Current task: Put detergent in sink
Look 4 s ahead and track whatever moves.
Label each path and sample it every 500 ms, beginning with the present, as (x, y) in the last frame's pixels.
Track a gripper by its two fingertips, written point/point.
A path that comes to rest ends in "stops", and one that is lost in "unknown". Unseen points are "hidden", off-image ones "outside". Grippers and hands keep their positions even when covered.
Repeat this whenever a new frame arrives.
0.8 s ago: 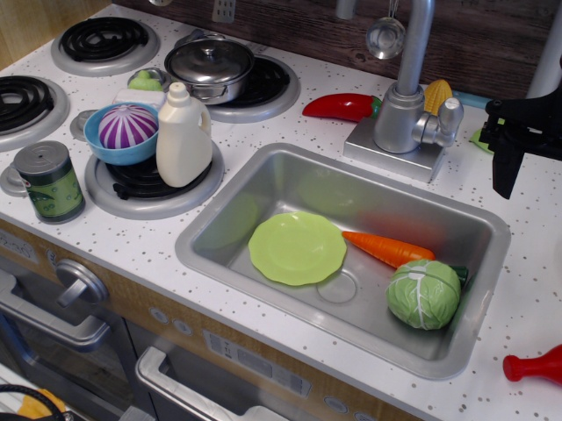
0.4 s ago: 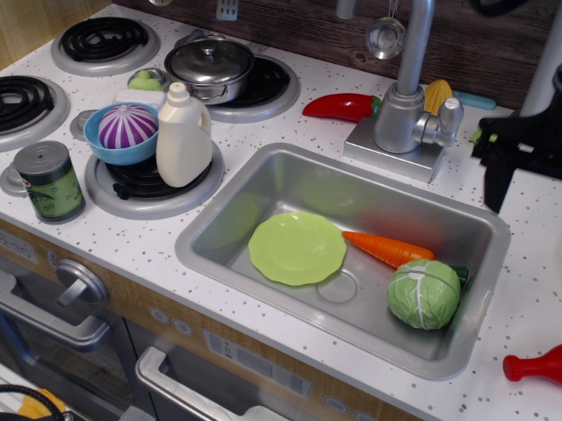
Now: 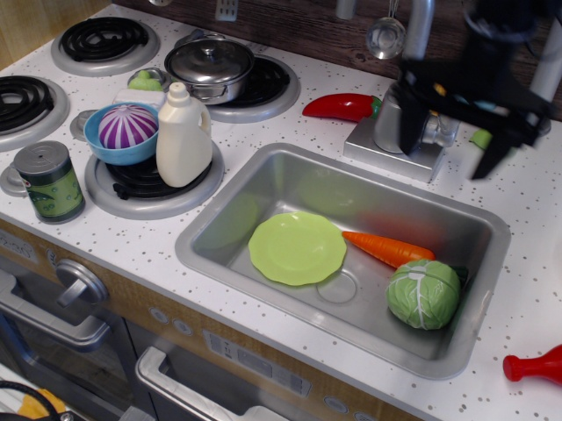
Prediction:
cream detergent bottle: (184, 140) (184, 140) (184, 140) (184, 140) (184, 140) (230, 159) (277, 177) (306, 216) (321, 257)
black gripper: (407, 153)/(477, 178) (298, 101)/(355, 131) (190, 50)/(234, 83) (163, 74)/(204, 106) (162, 111)/(191, 132) (209, 130)/(239, 150) (257, 149)/(287, 169) (286, 189)/(317, 208) (297, 230)/(329, 249)

